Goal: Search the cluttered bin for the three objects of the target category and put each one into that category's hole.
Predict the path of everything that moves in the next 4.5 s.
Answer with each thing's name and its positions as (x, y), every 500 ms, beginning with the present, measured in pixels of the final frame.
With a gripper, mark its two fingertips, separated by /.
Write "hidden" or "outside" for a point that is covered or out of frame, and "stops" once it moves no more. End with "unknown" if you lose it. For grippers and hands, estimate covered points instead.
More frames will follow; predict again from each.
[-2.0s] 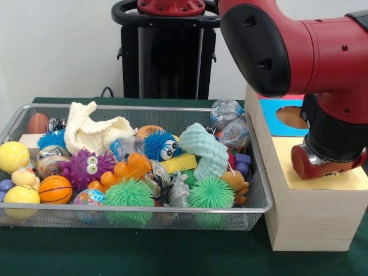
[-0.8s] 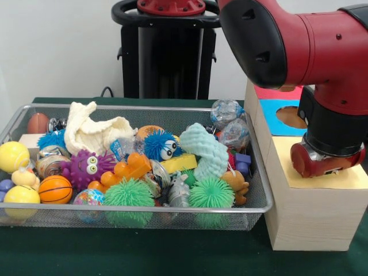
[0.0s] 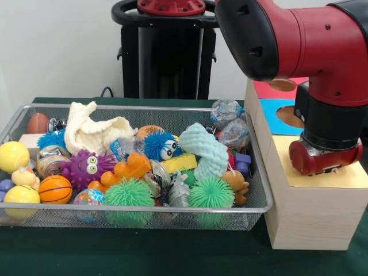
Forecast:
multicolored rope toy: (327, 167) (326, 164) (324, 161) stops
gripper: (314, 199)/(314, 199) (310, 193)/(310, 193) (302, 179)/(302, 179) (303, 164)/(303, 164) (305, 155)/(305, 155) (305, 143)/(305, 143) (305, 131)/(305, 131) (330, 126)/(330, 126) (367, 132)/(367, 132) outside

